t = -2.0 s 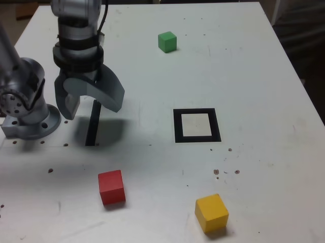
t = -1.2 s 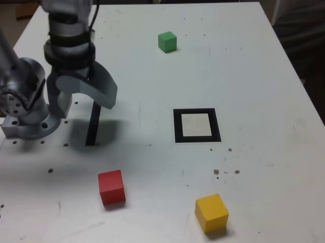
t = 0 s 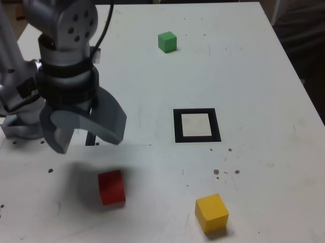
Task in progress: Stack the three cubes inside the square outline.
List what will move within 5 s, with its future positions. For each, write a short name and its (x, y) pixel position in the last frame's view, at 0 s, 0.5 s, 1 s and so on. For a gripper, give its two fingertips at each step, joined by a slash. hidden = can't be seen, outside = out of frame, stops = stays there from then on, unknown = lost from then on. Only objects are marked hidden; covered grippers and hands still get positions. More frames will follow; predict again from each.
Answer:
red cube: (112, 187) (112, 187) (112, 187) (112, 187) (113, 186) (118, 180) (123, 174) (146, 148) (171, 119) (187, 113) (194, 116)
gripper: (120, 149)/(67, 142) (124, 178)/(68, 170) (129, 200)/(74, 191) (133, 202)/(82, 196) (114, 197)/(90, 196) (113, 195)/(97, 195) (126, 184)/(111, 184) (152, 158)/(137, 155) (172, 128)/(157, 126) (189, 121)/(176, 119) (197, 126)/(184, 124)

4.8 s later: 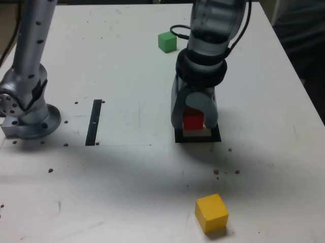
gripper: (195, 124)/(182, 123) (197, 124)/(184, 123) (221, 132)/(181, 126) (220, 125)/(178, 120) (222, 113)/(176, 105) (233, 150)/(181, 129) (222, 200)/(180, 159) (224, 238)/(188, 188) outside/(199, 198) (222, 233)/(201, 204) (219, 225)/(207, 210)

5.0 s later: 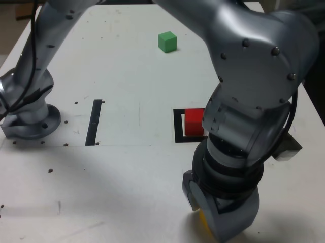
yellow cube: (215, 216) (210, 204) (202, 134) (182, 92) (193, 94) (195, 100) (197, 106) stops
gripper: (219, 225)/(207, 210) (215, 216)/(204, 201) (211, 145)/(196, 135) (190, 101)/(175, 96) (200, 100)/(185, 98) (201, 107)/(187, 105) (202, 113)/(187, 111) (230, 114)/(184, 108) (220, 97)/(175, 93) (188, 59)/(145, 56) (184, 38)/(147, 38)

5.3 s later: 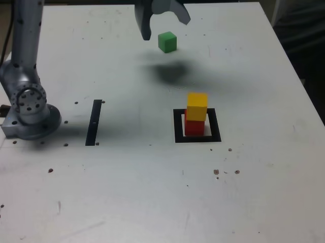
green cube: (167, 42) (167, 42) (167, 42) (167, 42) (168, 43) (167, 43) (171, 42) (178, 39) (186, 50) (192, 64) (194, 80)
gripper: (181, 35)/(146, 36) (180, 41)/(148, 41) (185, 47)/(156, 46) (174, 49)/(158, 48) (166, 45)/(160, 45) (166, 46)/(160, 45) (170, 43)/(164, 43) (178, 42)/(171, 41) (185, 51)/(176, 50) (192, 68)/(183, 67) (194, 84)/(185, 82)

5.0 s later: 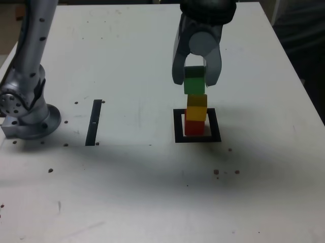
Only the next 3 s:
green cube: (194, 80) (196, 88) (197, 93) stops
gripper: (194, 84)/(185, 82) (203, 93)/(186, 90) (231, 97)/(184, 87) (222, 87)/(175, 79) (171, 77)/(124, 70) (132, 99)/(86, 93) (120, 116)/(76, 110)

